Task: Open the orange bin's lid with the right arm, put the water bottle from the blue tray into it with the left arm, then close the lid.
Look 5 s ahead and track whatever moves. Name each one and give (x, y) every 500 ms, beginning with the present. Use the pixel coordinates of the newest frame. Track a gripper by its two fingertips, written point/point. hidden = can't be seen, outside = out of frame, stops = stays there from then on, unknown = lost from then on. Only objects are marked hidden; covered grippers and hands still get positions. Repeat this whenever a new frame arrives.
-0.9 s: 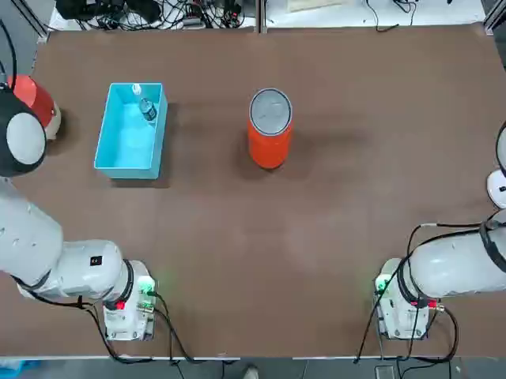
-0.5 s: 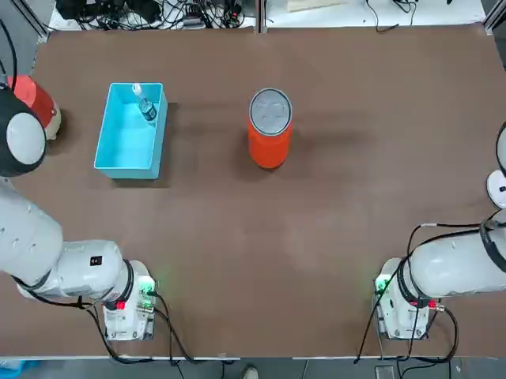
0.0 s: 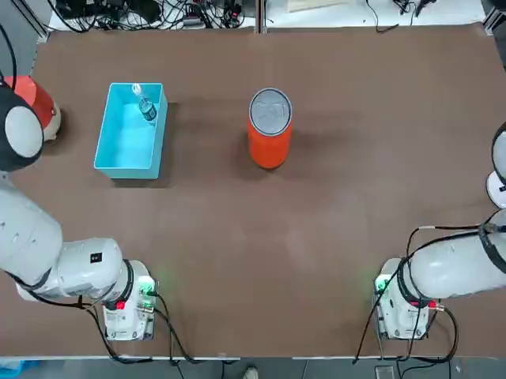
clear water bottle: (145, 104) (145, 104) (145, 104) (145, 104) (143, 101) (139, 93) (149, 84) (167, 74) (195, 71) (237, 77) (259, 99)
round gray bin lid: (270, 111) (270, 111) (270, 111) (270, 111) (270, 111) (270, 111) (272, 110) (275, 107) stops
left gripper: (80, 21)/(104, 16) (101, 58)/(126, 53) (119, 95)/(141, 89) (126, 98)/(144, 93) (129, 95)/(144, 91) (126, 84)/(137, 81) (136, 70)/(145, 68) (154, 55)/(164, 53) (182, 51)/(193, 48) (226, 60)/(237, 57) (249, 84)/(260, 78)
right gripper: (416, 16)/(418, 17) (357, 31)/(360, 32) (304, 73)/(306, 73) (282, 89)/(285, 90) (268, 100)/(271, 100) (265, 102)/(268, 103) (267, 97)/(270, 98) (272, 87)/(276, 88) (285, 75)/(288, 76) (306, 59)/(310, 59) (311, 55)/(315, 56)

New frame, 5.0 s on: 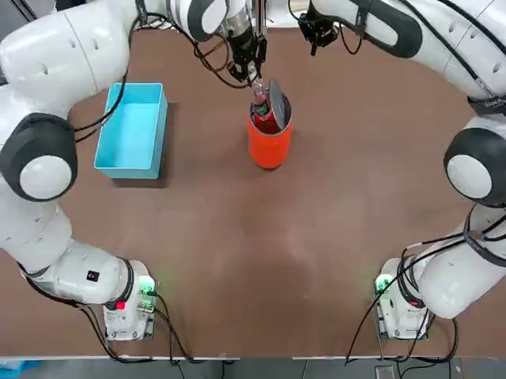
clear water bottle: (259, 99) (263, 132) (265, 132) (266, 132) (267, 133) hidden hidden hidden hidden hidden hidden
round gray bin lid: (277, 103) (277, 103) (277, 104) (277, 105) (276, 106) (272, 108) stops
left gripper: (249, 84)/(260, 78) (247, 82)/(263, 72) outside outside outside (94, 24)/(117, 19) stops
right gripper: (311, 55)/(315, 56) (311, 55)/(315, 56) (299, 70)/(302, 70) (286, 84)/(289, 85) (276, 95)/(279, 95) (269, 100)/(272, 101) (267, 103)/(270, 104) (266, 100)/(270, 101) (291, 79)/(294, 79) (323, 53)/(325, 53) (368, 34)/(371, 35)

